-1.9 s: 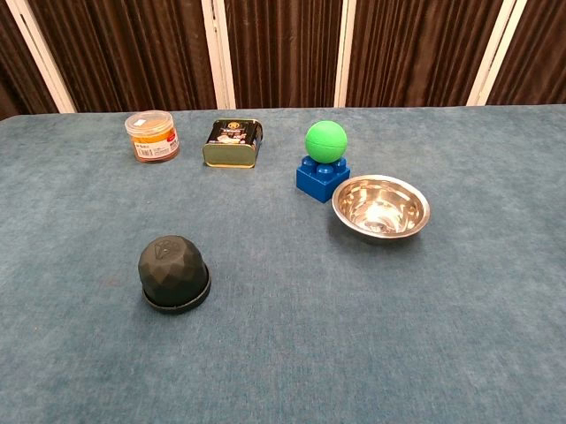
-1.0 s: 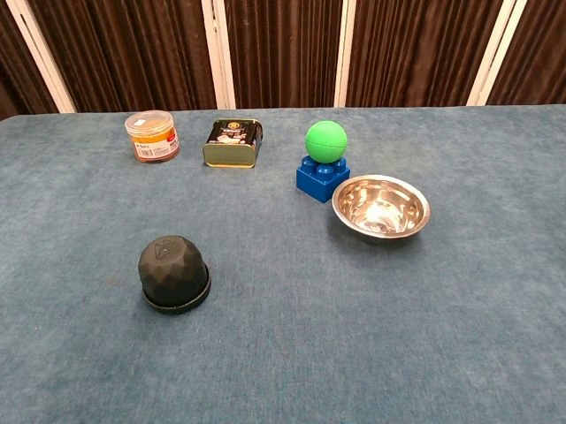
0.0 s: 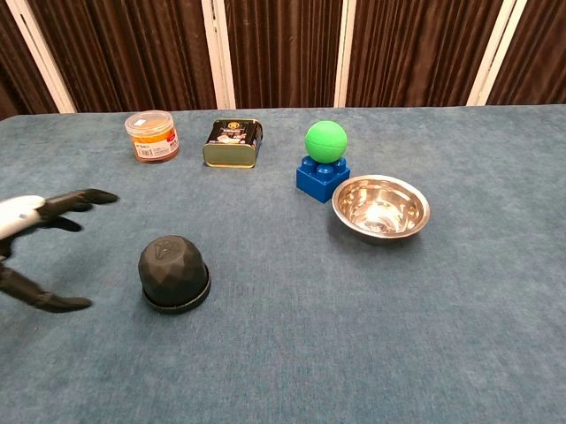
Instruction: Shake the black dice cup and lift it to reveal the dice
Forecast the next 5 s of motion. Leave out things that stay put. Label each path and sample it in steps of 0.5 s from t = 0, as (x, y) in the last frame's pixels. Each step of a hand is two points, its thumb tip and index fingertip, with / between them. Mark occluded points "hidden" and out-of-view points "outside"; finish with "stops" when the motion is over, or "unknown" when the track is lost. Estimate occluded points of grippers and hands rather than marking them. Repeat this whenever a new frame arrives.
black faceted dice cup: (172, 270) (172, 270) (172, 270) (172, 273) (171, 274) (171, 274) (172, 273) (169, 263) (137, 194) (81, 120) (128, 160)
round black dice tray: (177, 286) (177, 286) (177, 286) (177, 289) (176, 290) (176, 290) (177, 289) (175, 279) (143, 208) (88, 124) (141, 177)
white and black robot hand: (91, 303)/(118, 198) (150, 312)/(172, 212) (171, 319)/(192, 220) (180, 318)/(200, 219) (173, 315)/(190, 217) (171, 315)/(189, 222) (174, 315)/(191, 239) (170, 307)/(187, 240) (135, 241)/(158, 166) (71, 160)/(114, 90) (130, 209)/(147, 128)

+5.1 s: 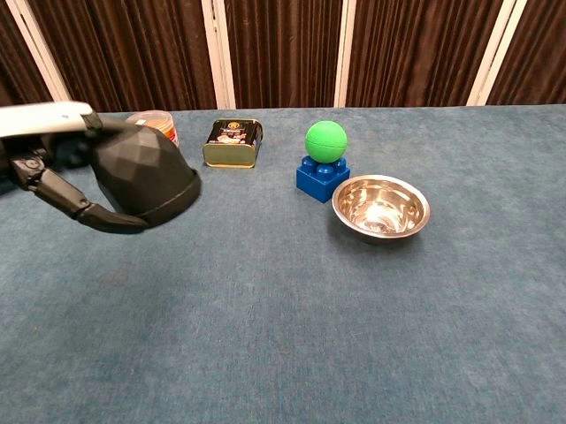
black faceted dice cup: (143, 173) (136, 166) (105, 142) (104, 141) (104, 125) (74, 152) (111, 194) (136, 204) (157, 220) (167, 231) (172, 238)
round black dice tray: (157, 194) (149, 188) (113, 154) (116, 158) (126, 147) (79, 155) (121, 211) (144, 221) (163, 236) (171, 244) (176, 254)
white and black robot hand: (148, 225)/(157, 141) (135, 219)/(151, 132) (97, 188)/(137, 113) (103, 192)/(133, 110) (112, 173)/(122, 102) (65, 192)/(109, 126) (110, 240)/(133, 164) (136, 247)/(153, 174) (157, 261)/(173, 193) (165, 269)/(182, 203) (168, 277)/(196, 208)

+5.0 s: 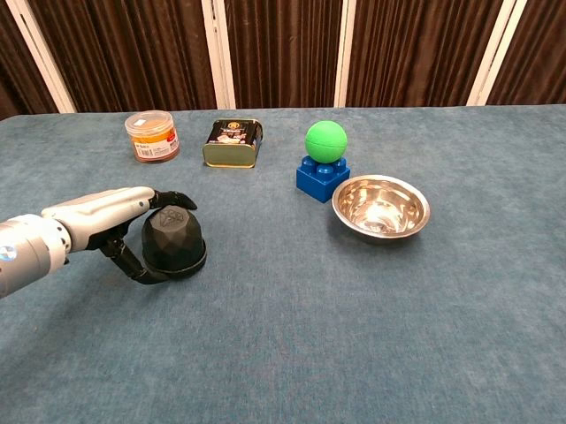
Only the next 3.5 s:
black faceted dice cup: (172, 238) (171, 242) (171, 242) (174, 241) (195, 213) (239, 226) (257, 245) (259, 248)
white and black robot hand: (168, 277)/(196, 208) (164, 273)/(195, 196) (161, 268)/(190, 199) (167, 260)/(191, 206) (186, 234)/(211, 178) (234, 246)/(253, 195) (255, 269)/(277, 182) (122, 221)/(157, 110)

